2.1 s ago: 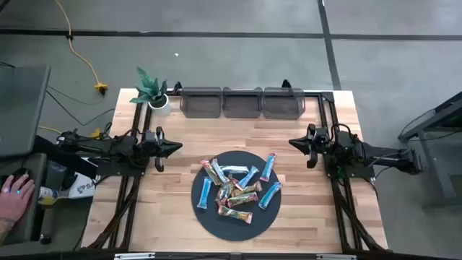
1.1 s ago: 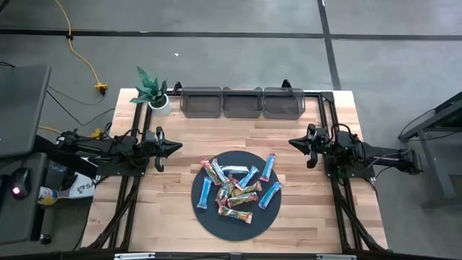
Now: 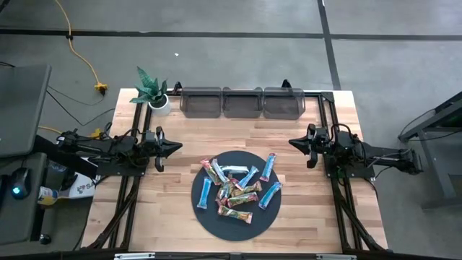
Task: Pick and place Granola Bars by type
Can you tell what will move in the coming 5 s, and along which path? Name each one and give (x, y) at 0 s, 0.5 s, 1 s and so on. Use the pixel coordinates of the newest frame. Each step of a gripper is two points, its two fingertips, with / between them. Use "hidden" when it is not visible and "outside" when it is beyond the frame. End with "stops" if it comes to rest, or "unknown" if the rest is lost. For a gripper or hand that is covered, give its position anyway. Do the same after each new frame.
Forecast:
right gripper: (289, 141)/(289, 142) (289, 141)/(289, 142) (289, 141)/(289, 142) (289, 138)/(289, 139) (290, 133)/(290, 134) (290, 128)/(290, 129) (279, 141)/(282, 145) (269, 154)/(275, 160) (262, 164)/(270, 171) (261, 169)/(271, 176) (261, 171)/(273, 178)

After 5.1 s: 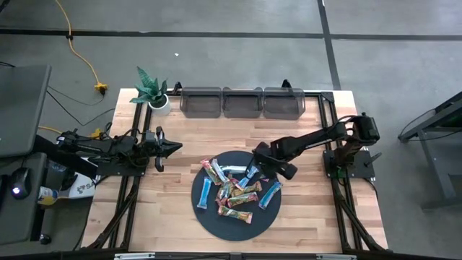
pink-ended granola bar: (269, 167) (267, 167) (266, 169) (266, 170) (267, 171) (267, 172) (268, 172) (264, 174) (245, 164) (233, 142) (217, 114)
right gripper: (261, 171)/(273, 178) (261, 171)/(271, 178) (262, 171)/(269, 177) (263, 170)/(268, 176) (264, 171)/(267, 176) (264, 171)/(266, 175) (265, 171)/(266, 175) (261, 172)/(261, 177) (242, 162)/(240, 167) (231, 143)/(231, 146) (214, 116)/(214, 119)

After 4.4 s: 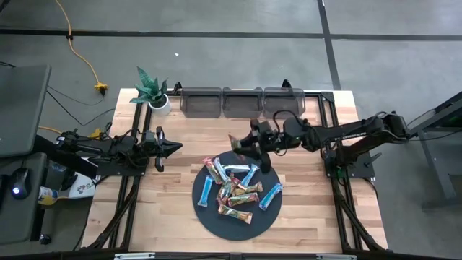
pink-ended granola bar: (237, 147) (220, 120) (204, 93) (197, 83) (197, 85) (196, 87) (198, 89) (201, 91) (203, 92) (206, 93) (203, 98)
right gripper: (235, 148)/(234, 152) (218, 121)/(217, 125) (201, 94)/(200, 97) (194, 84)/(194, 88) (194, 87)/(194, 90) (194, 89)/(195, 92) (197, 90)/(197, 93) (201, 91)/(199, 95) (204, 92)/(202, 95) stops

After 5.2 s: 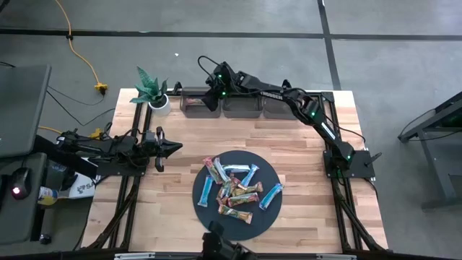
right gripper: (206, 92)/(202, 100) (202, 102)/(198, 111) (205, 122)/(200, 132) (213, 151)/(205, 158) (216, 163)/(207, 170) (216, 166)/(207, 172) (216, 168)/(207, 174) stops

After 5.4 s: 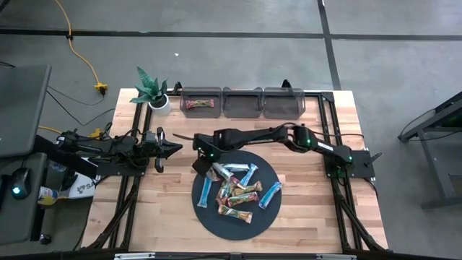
pink-ended granola bar: (210, 170) (206, 171) (202, 171) (193, 168) (194, 170) (194, 155) (195, 133) (194, 108) (192, 93) (191, 87) (194, 96)
silver-backed granola bar: (221, 170) (213, 166) (205, 163) (199, 160) stops
right gripper: (212, 168)/(207, 171) (207, 167)/(203, 170) (203, 166)/(199, 169) (197, 165)/(193, 168) (197, 165)/(192, 168) (198, 150)/(194, 153) (199, 127)/(196, 130) (200, 100)/(198, 103) (197, 85)/(196, 89) (196, 80)/(197, 84) (198, 88)/(200, 92)

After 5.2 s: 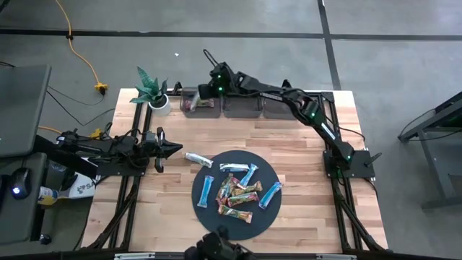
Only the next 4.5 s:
pink-ended granola bar: (196, 100) (201, 97) (200, 102) (207, 103) (212, 104) stops
right gripper: (199, 92)/(201, 95) (201, 92)/(204, 96) (199, 95)/(206, 98) (193, 91)/(199, 97) (189, 82)/(194, 89) (204, 82)/(208, 86) (224, 111)/(228, 115) (231, 136)/(237, 139) (226, 163)/(233, 165) (222, 195)/(231, 199)

